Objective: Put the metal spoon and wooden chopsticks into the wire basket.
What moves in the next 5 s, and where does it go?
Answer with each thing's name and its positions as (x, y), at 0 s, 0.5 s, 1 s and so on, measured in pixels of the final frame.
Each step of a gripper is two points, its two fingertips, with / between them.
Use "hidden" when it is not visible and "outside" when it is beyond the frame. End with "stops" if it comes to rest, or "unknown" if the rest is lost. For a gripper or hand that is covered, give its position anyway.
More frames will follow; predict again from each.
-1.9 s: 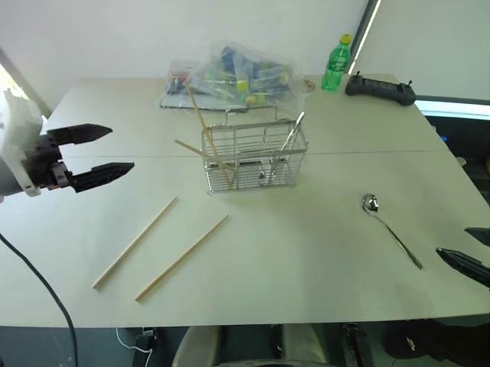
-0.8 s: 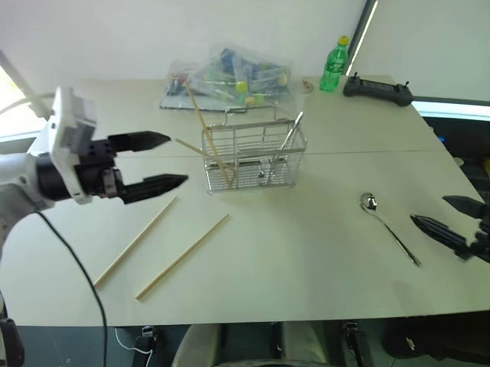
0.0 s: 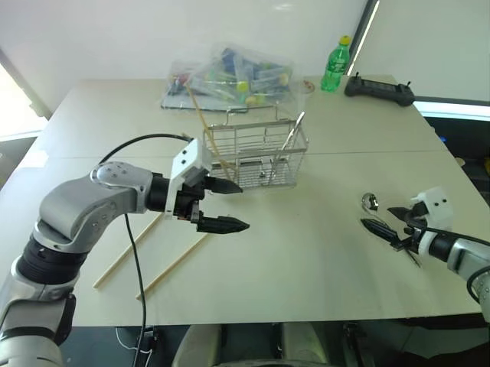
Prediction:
metal spoon: (390, 229) (390, 229) (389, 233) (389, 171) (315, 115) (286, 83) (269, 83) (268, 128) (274, 147) (277, 151) (277, 151)
left gripper: (243, 191)/(250, 226) (245, 188)/(250, 226) (244, 184)/(249, 222) (239, 171)/(246, 207) (239, 158)/(247, 196) (239, 151)/(249, 188) (234, 144)/(246, 180) (233, 140)/(245, 176) (223, 122)/(237, 159) (167, 103)/(186, 138) (120, 160)/(137, 188)
right gripper: (387, 209)/(361, 220) (383, 215)/(367, 222) (380, 221)/(373, 224) (381, 158)/(377, 162) (308, 105)/(303, 110) (283, 71)/(277, 75) (266, 70)/(261, 74) (275, 86)/(248, 96) (344, 38)/(313, 58) (356, 118)/(339, 152) (338, 191)/(325, 229)

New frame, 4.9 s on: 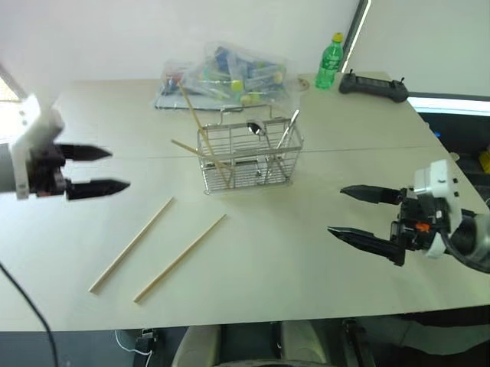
wooden chopstick: (135, 242) (135, 242) (139, 239) (141, 238) (142, 238) (141, 237) (138, 234) (136, 231) (135, 174) (189, 75) (229, 97)
left gripper: (113, 154)/(130, 184) (149, 180)/(166, 203) (167, 183)/(184, 203) (177, 185)/(185, 195) (172, 185)/(175, 188) (167, 182)/(169, 185) (168, 187)/(170, 190) (169, 191)/(172, 195) (145, 132)/(148, 135) (180, 22)/(184, 23) (226, 0)/(239, 1)
right gripper: (340, 190)/(327, 228) (330, 195)/(316, 233) (324, 197)/(310, 235) (323, 199)/(309, 238) (326, 198)/(312, 236) (326, 196)/(313, 233) (327, 194)/(312, 229) (327, 193)/(311, 226) (328, 194)/(311, 228) (327, 193)/(310, 227) (331, 191)/(314, 224)

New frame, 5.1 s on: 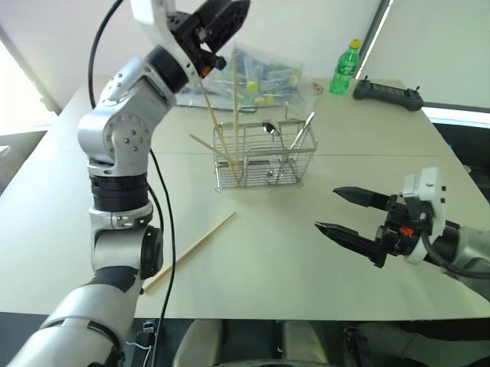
wooden chopstick: (236, 107) (222, 131) (222, 131) (222, 131) (222, 131) (222, 131) (222, 131) (222, 131) (221, 131) (218, 131) (215, 131)
wooden chopstick: (184, 256) (184, 256) (184, 256) (184, 256) (184, 256) (175, 245) (144, 204) (164, 97) (210, 56) (217, 83) (223, 109)
left gripper: (234, 0)/(250, 2) (199, 0)/(226, 0) (188, 152)/(189, 187) (206, 198)/(213, 229) (214, 205)/(225, 226) (216, 214)/(221, 220) (167, 166)/(170, 169) (158, 56)/(162, 58) (190, 9)/(198, 15) (177, 30)/(192, 54) (164, 52)/(187, 92)
right gripper: (332, 190)/(315, 223) (332, 189)/(313, 221) (330, 193)/(311, 222) (330, 192)/(310, 221) (331, 191)/(309, 220) (332, 190)/(311, 218) (333, 188)/(312, 216) (332, 184)/(313, 213) (334, 180)/(315, 209) (341, 172)/(322, 202) (348, 164)/(329, 196)

